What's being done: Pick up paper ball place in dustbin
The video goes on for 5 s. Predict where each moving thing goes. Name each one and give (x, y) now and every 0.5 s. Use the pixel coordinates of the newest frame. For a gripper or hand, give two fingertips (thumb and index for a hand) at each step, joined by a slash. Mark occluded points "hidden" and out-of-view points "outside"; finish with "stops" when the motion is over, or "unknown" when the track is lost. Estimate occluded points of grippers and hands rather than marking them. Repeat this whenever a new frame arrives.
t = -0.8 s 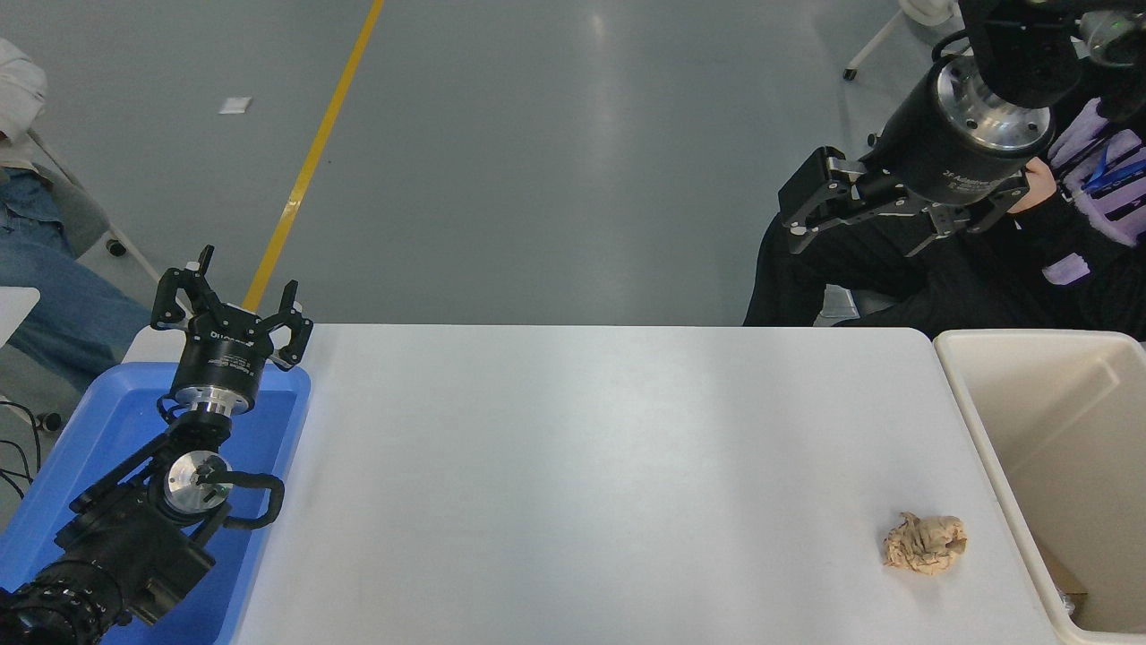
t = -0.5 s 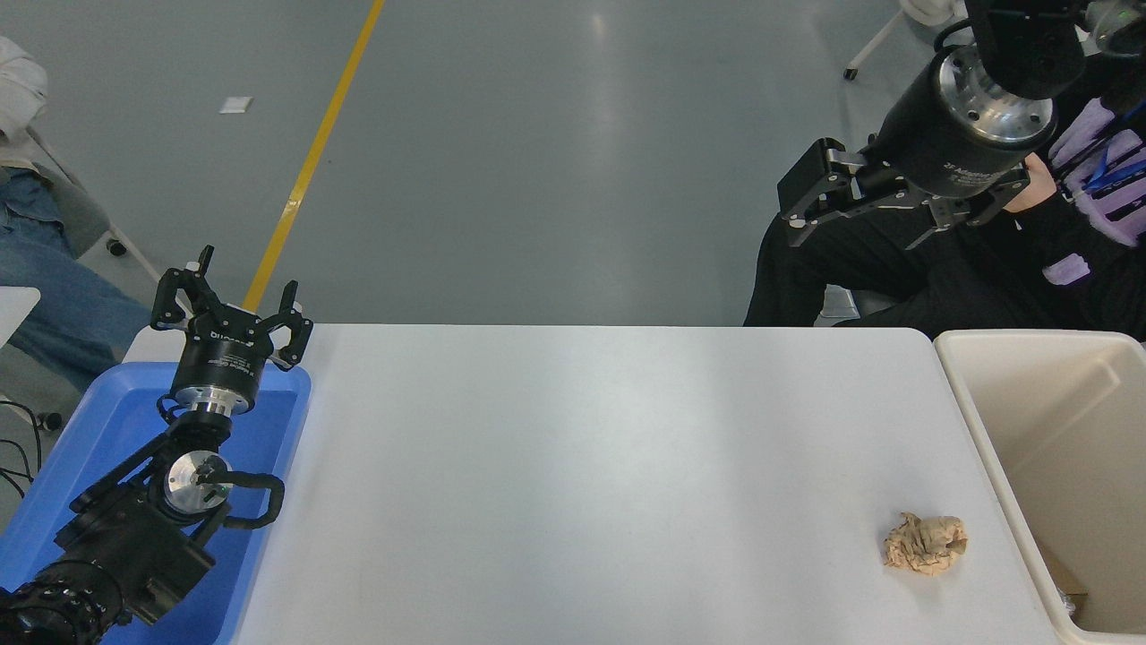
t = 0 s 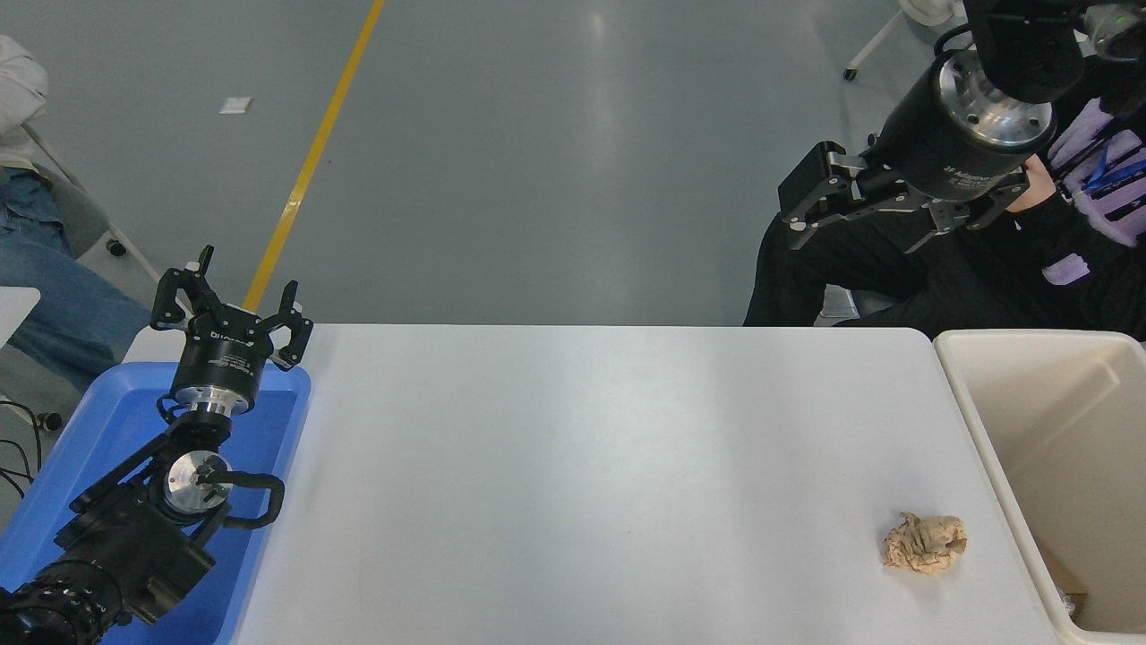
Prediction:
robot's right gripper: (801, 240)/(904, 245) (799, 250)/(902, 255) (799, 253)/(901, 258) (799, 266)/(900, 271) (832, 340)/(927, 358) (883, 425)/(973, 462) (917, 480)/(994, 533) (921, 489)/(995, 537) (907, 516)/(984, 557) (904, 526)/(974, 563) (933, 553)/(935, 554)

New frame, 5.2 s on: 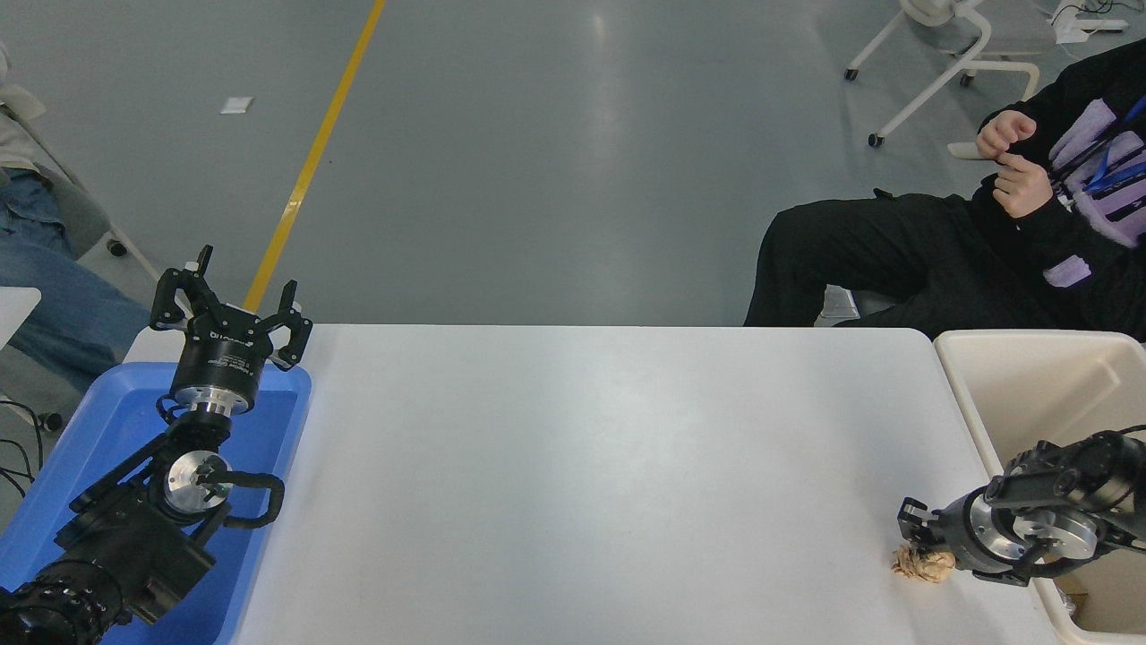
crumpled brown paper ball: (929, 555) (935, 547) (942, 454) (966, 337) (997, 301) (1119, 370) hidden (1144, 443) (1141, 450) (1142, 443) hidden
human hand on the left: (1033, 125)/(1017, 138) (1033, 122)/(1017, 136) (1031, 115)/(1015, 134) (1012, 115)/(998, 128) (958, 165)/(944, 152) (981, 158)/(963, 147) (978, 163)/(965, 156) (981, 168)/(967, 163) (977, 170)/(963, 163) (969, 177)/(956, 170) outside
robot's right gripper: (932, 558)/(932, 558) (937, 549)/(937, 549) (934, 470)/(934, 470) (949, 329)/(949, 329) (981, 303)/(981, 303) (1106, 357)/(1106, 357) outside outside outside outside outside

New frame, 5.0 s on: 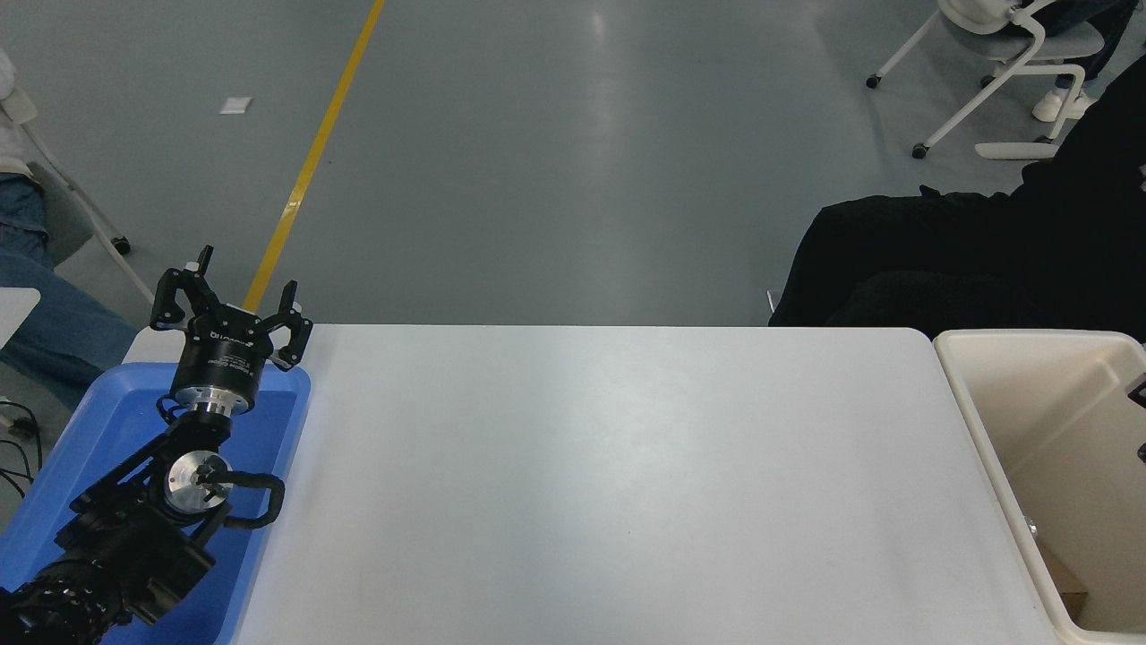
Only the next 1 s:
robot's right gripper: outside outside (1085, 343)/outside

